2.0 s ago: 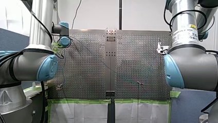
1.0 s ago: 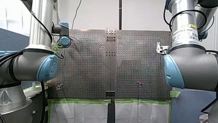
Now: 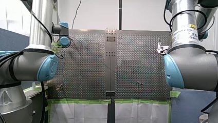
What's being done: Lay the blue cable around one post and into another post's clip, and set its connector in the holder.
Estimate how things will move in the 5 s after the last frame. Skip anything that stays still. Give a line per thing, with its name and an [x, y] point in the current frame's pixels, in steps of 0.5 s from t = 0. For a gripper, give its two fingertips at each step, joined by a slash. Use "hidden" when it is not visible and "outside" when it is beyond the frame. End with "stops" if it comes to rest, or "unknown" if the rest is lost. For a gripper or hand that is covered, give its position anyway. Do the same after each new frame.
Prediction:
left gripper: [66, 45]/[69, 43] [66, 44]/[69, 42] [66, 44]/[69, 43] [65, 43]/[69, 42] [65, 40]/[68, 40] [65, 36]/[68, 36] [65, 32]/[68, 33] [67, 30]/[69, 31] stops

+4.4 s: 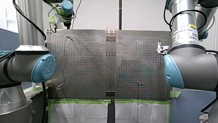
left gripper: [67, 28]/[69, 29] [68, 29]/[69, 30] [68, 30]/[69, 31] [68, 30]/[69, 31] [68, 30]/[69, 31] [68, 30]/[69, 31] [70, 31]/[71, 32] [75, 34]/[76, 34] [81, 44]/[82, 44] [88, 58]/[89, 56] [94, 71]/[95, 68]

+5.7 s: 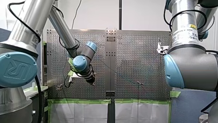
left gripper: [94, 85]/[95, 80] [90, 89]/[91, 82] [87, 91]/[88, 83] [90, 87]/[89, 80] [92, 83]/[90, 76] [93, 79]/[91, 71] [94, 74]/[91, 67] [93, 72]/[90, 65] [91, 73]/[89, 66] stops

